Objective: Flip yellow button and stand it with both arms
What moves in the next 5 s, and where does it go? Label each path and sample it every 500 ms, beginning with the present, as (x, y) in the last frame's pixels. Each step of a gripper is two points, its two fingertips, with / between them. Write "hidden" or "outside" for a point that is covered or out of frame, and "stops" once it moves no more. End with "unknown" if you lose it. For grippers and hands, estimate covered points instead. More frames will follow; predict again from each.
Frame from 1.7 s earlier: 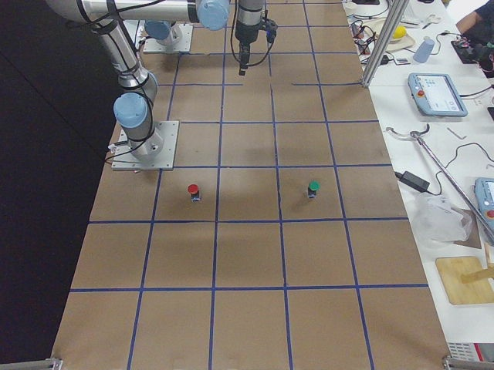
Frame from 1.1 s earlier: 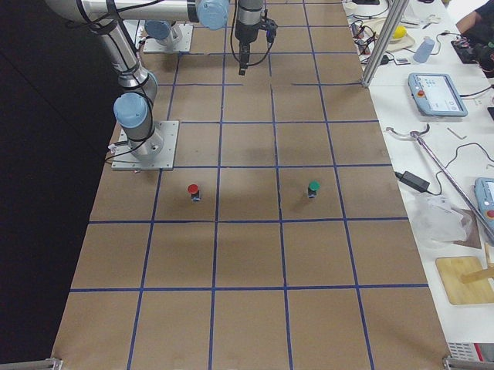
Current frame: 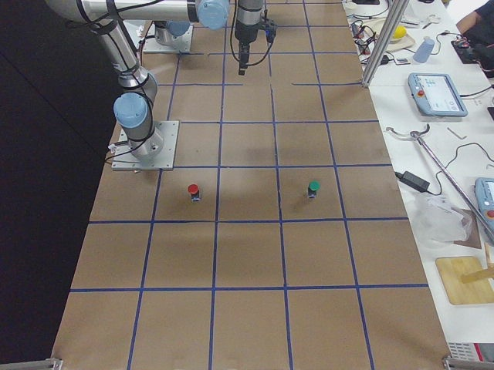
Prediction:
robot's left gripper: outside outside/(253, 6) (259, 4)/(253, 10) (259, 6)/(254, 10) (261, 3)/(257, 6) (264, 1)/(260, 3) (269, 4)/(267, 3) (266, 6)/(266, 2) (260, 3)/outside stops
robot's right gripper: (241, 60)/(241, 75) (241, 60)/(241, 75) (241, 60)/(241, 75) (238, 60)/(238, 74) (232, 57)/(232, 72) (231, 57)/(231, 72) (231, 58)/(231, 73) (229, 59)/(228, 74) (231, 49)/(224, 65) (250, 29)/(234, 45) (260, 15)/(239, 27)

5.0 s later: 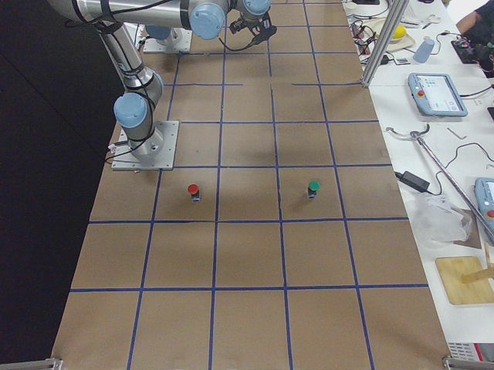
yellow push button: hidden hidden hidden hidden hidden hidden hidden hidden hidden (249, 94) (248, 112)
robot's left gripper: (259, 5)/outside (259, 4)/outside (259, 3)/outside (259, 3)/outside (259, 3)/outside (259, 3)/outside (258, 7)/outside (258, 13)/outside (262, 14)/(262, 8) (264, 1)/(263, 6) outside
robot's right gripper: (259, 16)/(239, 28) (265, 4)/(244, 14) (265, 5)/(243, 13) (266, 1)/(244, 7) outside/(246, 5) (261, 1)/(251, 4) (261, 1)/(251, 4) (263, 14)/(253, 17) (262, 42)/(254, 47) (249, 77)/(246, 85) (250, 110)/(252, 118)

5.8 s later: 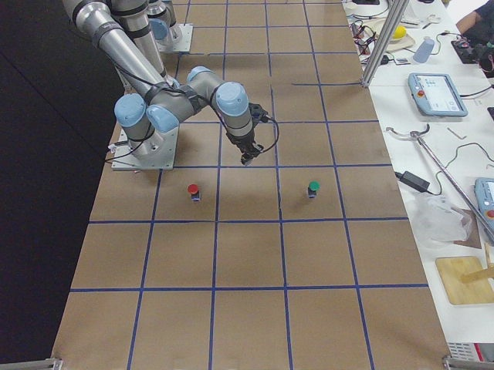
yellow push button: (246, 157) (253, 173) (257, 184) stops
robot's right gripper: (245, 152)/(253, 157) (253, 172)/(262, 175) (254, 180)/(263, 183) (252, 182)/(262, 184) (252, 182)/(261, 185) (249, 182)/(263, 185) (246, 175)/(266, 185) (246, 156)/(256, 175) (246, 117)/(244, 136) (246, 68)/(241, 83) (237, 55)/(233, 69)

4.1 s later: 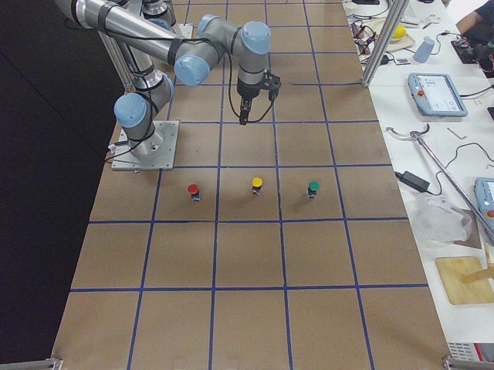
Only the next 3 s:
robot's right gripper: (246, 106)/(243, 124) (243, 61)/(239, 76) (237, 55)/(233, 69) (240, 49)/(236, 65) (240, 52)/(236, 68) (237, 58)/(233, 73) (237, 59)/(233, 73)

